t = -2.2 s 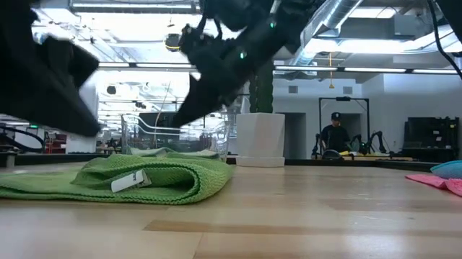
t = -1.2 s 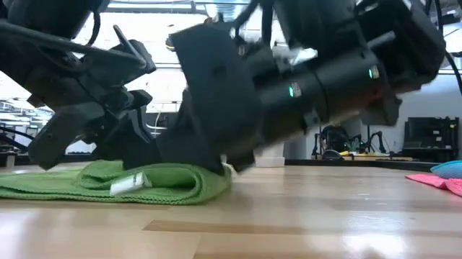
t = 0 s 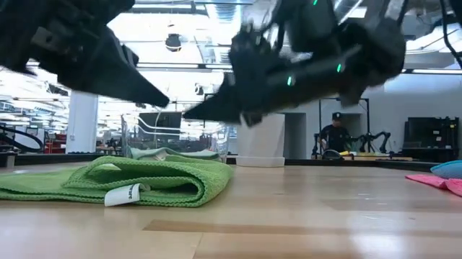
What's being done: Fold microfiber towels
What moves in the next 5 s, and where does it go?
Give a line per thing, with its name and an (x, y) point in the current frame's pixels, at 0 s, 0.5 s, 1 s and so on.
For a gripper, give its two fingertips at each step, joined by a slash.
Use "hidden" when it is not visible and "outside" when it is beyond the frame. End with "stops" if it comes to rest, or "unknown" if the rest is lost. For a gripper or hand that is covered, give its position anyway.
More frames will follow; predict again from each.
robot's left gripper: (167, 104)/(167, 104) (168, 187)/(168, 187) (165, 191)/(165, 191) (165, 191)/(165, 191) (158, 84)/(158, 84) (141, 73)/(141, 73) (110, 54)/(110, 54) (105, 145)/(102, 148) (100, 167)/(94, 172) (103, 161)/(103, 161) (129, 133)/(129, 133)
robot's right gripper: (183, 115)/(183, 116) (182, 170)/(183, 170) (173, 137)/(174, 137) (167, 130)/(168, 130) (123, 60)/(124, 62) (48, 189)/(52, 189) (91, 36)/(96, 40) (166, 72)/(169, 77) (179, 89)/(181, 93) (192, 116)/(195, 117) (180, 120)/(180, 120)

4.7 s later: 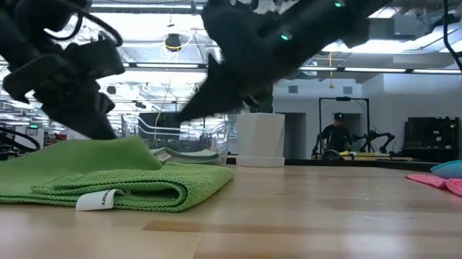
green microfiber towel: (111, 178) (107, 173) (107, 173) (115, 166) (122, 169) (127, 174) (130, 174) (133, 175) (136, 177) stops
robot's left gripper: (118, 147)/(118, 147) (136, 130)/(135, 130) (140, 129)/(140, 129) (156, 114)/(156, 114) (172, 120)/(172, 120) (183, 124)/(183, 124) (188, 121)/(188, 120) (200, 148)/(200, 148) (213, 147)/(213, 147) (212, 159)/(213, 159) (224, 138)/(231, 134)
robot's right gripper: (177, 115)/(180, 116) (182, 122)/(183, 122) (171, 156)/(172, 155) (172, 163)/(173, 163) (173, 165)/(174, 165) (185, 130)/(186, 130) (207, 156)/(208, 156) (214, 166)/(215, 166) (217, 170)/(218, 169) stops

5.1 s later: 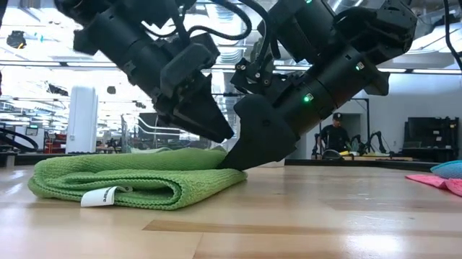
green microfiber towel: (136, 179) (135, 179) (134, 180) (138, 178) (143, 176) (160, 164) (167, 169) (172, 177) (181, 182) (194, 184) (208, 186)
robot's left gripper: (223, 139)/(230, 136) (123, 112)/(121, 105) (89, 173)/(82, 172) (82, 184)/(77, 187) (100, 156)/(100, 156) (172, 124)/(171, 123) (192, 136)/(192, 133) (209, 117)/(206, 85) (177, 83)/(174, 70) (176, 130)/(175, 126) (188, 125)/(190, 123)
robot's right gripper: (218, 172)/(219, 172) (219, 175)/(220, 174) (218, 175)/(219, 174) (217, 174)/(218, 174) (215, 160)/(216, 160) (229, 138)/(229, 138) (222, 119)/(223, 119) (214, 111)/(215, 112) (193, 83)/(194, 87) (254, 182)/(253, 182) (202, 121)/(203, 121)

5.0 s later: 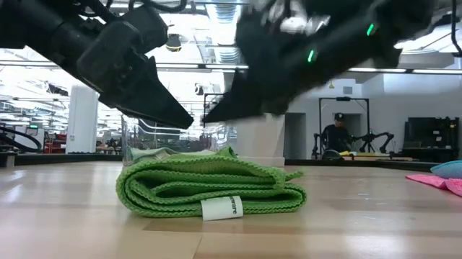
green microfiber towel: (208, 186) (207, 180) (207, 176) (208, 176) (208, 178) (208, 180) (207, 182) (207, 181) (213, 180) (218, 180) (209, 183)
robot's left gripper: (188, 125)/(190, 123) (184, 173)/(184, 176) (194, 165)/(196, 168) (201, 151)/(203, 154) (192, 166)/(195, 169) (192, 165)/(194, 168) (192, 165)/(194, 168) (195, 122)/(197, 122) (191, 128)/(192, 127) (216, 159)/(216, 158) (206, 199)/(206, 199)
robot's right gripper: (202, 121)/(203, 121) (206, 169)/(207, 169) (214, 130)/(215, 130) (213, 192)/(214, 192) (174, 91)/(175, 92) (173, 173)/(173, 174) (159, 182)/(159, 181) (162, 199)/(163, 199) (189, 80)/(189, 81) (194, 164)/(195, 164) (208, 129)/(208, 130)

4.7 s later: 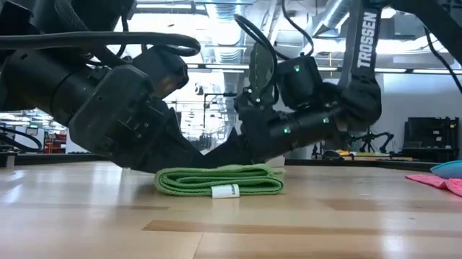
green microfiber towel: (219, 181) (202, 184) (160, 189) (147, 186) (146, 186) (152, 184) (167, 171) (170, 152) (169, 102) (180, 90) (159, 100)
robot's left gripper: (215, 187)/(215, 187) (189, 219)/(189, 219) (125, 244)/(125, 244) (119, 220)/(118, 220) (121, 219)/(121, 219) (125, 218)/(125, 219) (130, 153)/(130, 153) (79, 43)/(79, 43) (20, 33)/(20, 33) outside outside
robot's right gripper: (199, 169)/(199, 169) (213, 120)/(213, 120) (222, 148)/(225, 152) (224, 137)/(230, 145) (225, 167)/(232, 171) (225, 188)/(230, 188) (231, 169)/(231, 169) (202, 113)/(202, 113) (184, 56)/(185, 57) (195, 46)/(195, 46) (171, 60)/(171, 60)

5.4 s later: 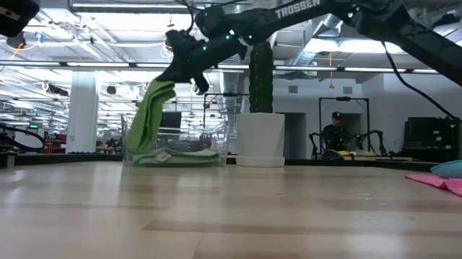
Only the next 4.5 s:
green microfiber towel: (149, 119) (158, 129) (175, 144) (178, 150) stops
blue microfiber towel: (450, 170) (450, 170) (450, 170) (450, 170) (450, 170) (450, 170) (450, 170) (450, 170) (452, 168) (436, 165)
robot's left gripper: outside outside outside outside (38, 20)/(38, 20) (124, 1)/outside (237, 52)/(228, 32) (271, 39)/(266, 18) (268, 49)/(263, 32) (290, 34)/(284, 18)
robot's right gripper: (159, 79)/(160, 80) (174, 95)/(175, 96) (195, 127)/(198, 128) (200, 110)/(205, 109) (212, 106)/(215, 108) (348, 49)/(351, 52) outside outside outside outside

